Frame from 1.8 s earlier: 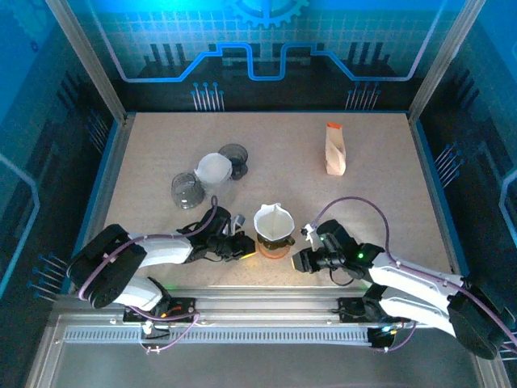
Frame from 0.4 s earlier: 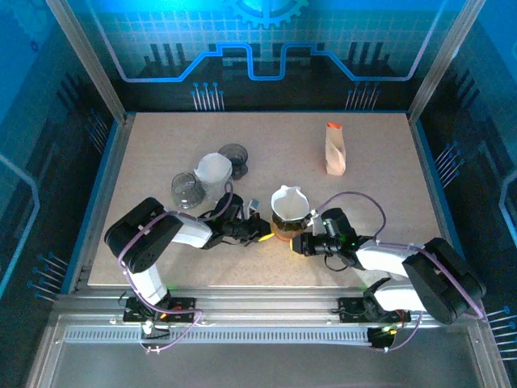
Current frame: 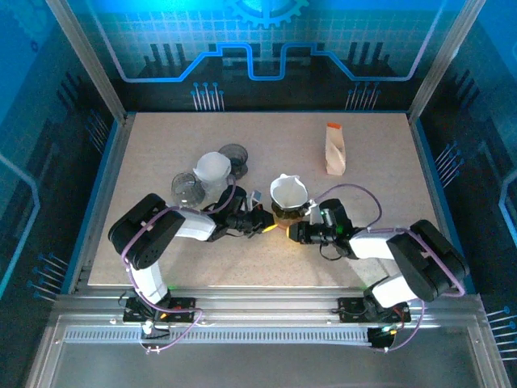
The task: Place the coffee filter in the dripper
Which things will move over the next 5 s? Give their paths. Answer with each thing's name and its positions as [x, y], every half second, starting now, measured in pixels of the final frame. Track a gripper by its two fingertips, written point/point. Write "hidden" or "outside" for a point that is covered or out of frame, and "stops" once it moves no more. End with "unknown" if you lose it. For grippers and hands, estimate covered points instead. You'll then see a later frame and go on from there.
dark green dripper with filter on orange cup: [288, 200] [284, 185] [279, 174] [278, 168] [277, 162] [276, 157] stops
robot's left gripper: [275, 224]/[276, 224] [271, 221]/[272, 221] [262, 227]/[262, 226] [246, 230]/[246, 230] [227, 238]/[232, 235] [205, 243]/[220, 234] [177, 233]/[185, 224] [166, 204]/[170, 195] [162, 190]/[167, 182] [158, 163]/[166, 153] [172, 167]/[180, 159]
robot's right gripper: [287, 231]/[291, 231] [283, 215]/[286, 216] [278, 204]/[280, 204] [276, 192]/[279, 193] [274, 184]/[279, 186] [283, 193]/[292, 199] [286, 194]/[299, 197] [287, 199]/[300, 201] [288, 200]/[301, 202] [289, 200]/[302, 202] [292, 200]/[305, 202]

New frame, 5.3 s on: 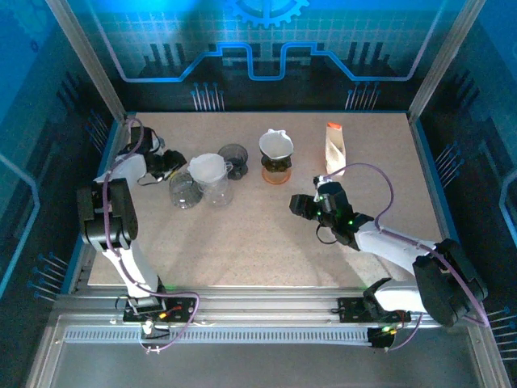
clear carafe with white dripper: [212, 179] [212, 179] [212, 179] [212, 179] [212, 179] [212, 179] [212, 179] [212, 179] [212, 179] [205, 180] [199, 180]
grey glass mug: [186, 190] [187, 196] [190, 209] [196, 221] [204, 234] [224, 248] stops
robot's left gripper: [177, 171]/[184, 165] [180, 180]/[187, 175] [181, 194]/[188, 188] [182, 206]/[189, 199] [193, 220]/[200, 213] [213, 232]/[222, 225] [196, 234]/[212, 224] [182, 215]/[206, 202] [169, 212]/[195, 201] [167, 214]/[193, 203] [165, 215]/[192, 204]
robot's right gripper: [293, 199]/[306, 201] [297, 201]/[311, 203] [299, 201]/[311, 203] [299, 202]/[312, 205] [300, 204]/[312, 207] [290, 211]/[303, 212] [263, 202]/[265, 202] [245, 195]/[245, 195] [241, 196]/[241, 196] [236, 195]/[236, 195] [226, 195]/[226, 195]

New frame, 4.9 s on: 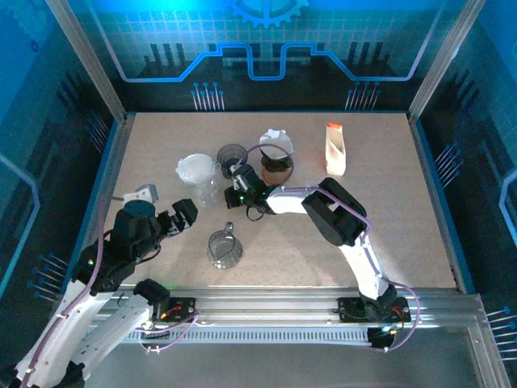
grey glass mug: [225, 249] [225, 249] [227, 248] [242, 244] [253, 240] stops
smoky grey dripper: [233, 161] [233, 161] [233, 161] [233, 161] [233, 161] [233, 161] [233, 161] [233, 161] [232, 161] [232, 164] [234, 172]
robot's left gripper: [166, 215]/[192, 204] [171, 220]/[197, 209] [196, 240]/[215, 232] [218, 246]/[235, 241] [240, 243]/[258, 241] [214, 230]/[238, 227] [189, 224]/[213, 221] [186, 227]/[211, 223] stops
robot's right gripper: [227, 195]/[227, 195] [227, 198]/[230, 197] [245, 203]/[257, 200] [267, 198]/[281, 196] [271, 196]/[285, 194] [236, 182]/[251, 176] [232, 186]/[246, 179] [231, 182]/[244, 176] [228, 175]/[240, 169] [233, 175]/[237, 173] [242, 187]/[245, 185]

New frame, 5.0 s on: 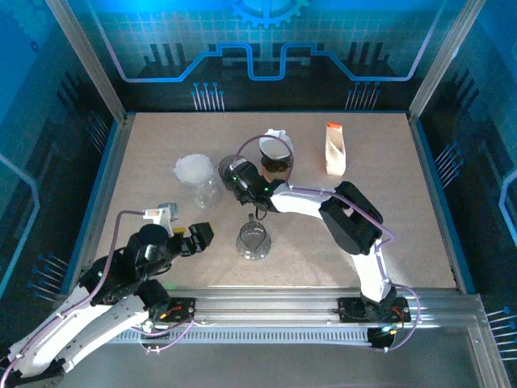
smoky grey dripper: [234, 172] [238, 178] [252, 195] [253, 215] [250, 227] stops
robot's left gripper: [187, 229]/[211, 225] [187, 229]/[211, 225] [190, 227]/[214, 223] [192, 225]/[216, 222] [192, 225]/[216, 222] [192, 226]/[216, 222] [193, 226]/[216, 223] [195, 225]/[219, 222] stops
robot's right gripper: [242, 187]/[245, 185] [248, 194]/[251, 193] [264, 210]/[267, 208] [271, 241]/[273, 239] [268, 242]/[270, 239] [263, 247]/[272, 236] [268, 238]/[285, 222] [306, 184]/[320, 182] [325, 152]/[333, 152] [333, 149]/[340, 147] [332, 149]/[339, 147]

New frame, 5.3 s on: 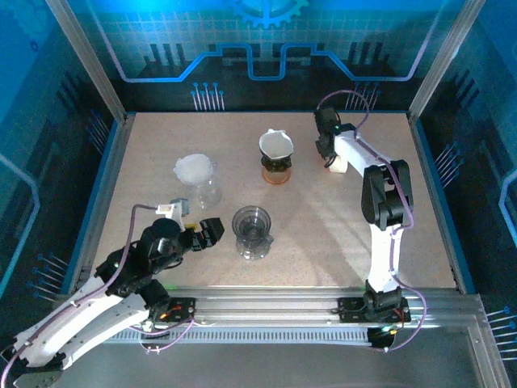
white paper coffee filter: hidden hidden [332, 160] [310, 183] [281, 206] [258, 218] [252, 219] stops
robot's left gripper: [198, 226]/[222, 221] [197, 227]/[221, 222] [198, 227]/[221, 222] [198, 227]/[221, 223] [197, 227]/[221, 223] [196, 226]/[219, 223] [206, 220]/[229, 221] [219, 218]/[240, 221] [214, 218]/[235, 220] [213, 218]/[234, 220] [218, 221]/[237, 220]
robot's right gripper: [333, 150]/[337, 148] [339, 151]/[339, 151] [343, 157]/[343, 157] [327, 179]/[327, 179] [286, 207]/[286, 207] [261, 208]/[262, 208] [257, 211]/[257, 211] [259, 213]/[268, 207] [255, 215]/[268, 204] [258, 210]/[258, 210] [262, 213]/[262, 213]

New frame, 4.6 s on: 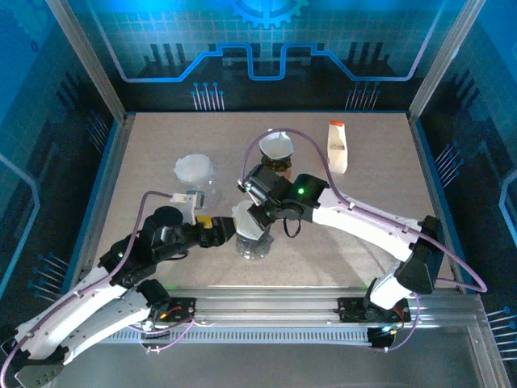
robot's left gripper: [214, 219]/[236, 220] [218, 222]/[237, 221] [221, 225]/[237, 224] [223, 227]/[236, 226] [224, 228]/[237, 227] stops
robot's right gripper: [259, 211]/[259, 211] [262, 213]/[262, 213] [261, 215]/[262, 214] [255, 219]/[268, 205] [251, 224]/[267, 209] [254, 229]/[269, 214] [255, 230]/[271, 216] [255, 224]/[272, 209] [268, 213]/[286, 200] [261, 212]/[280, 198] [258, 215]/[276, 201]

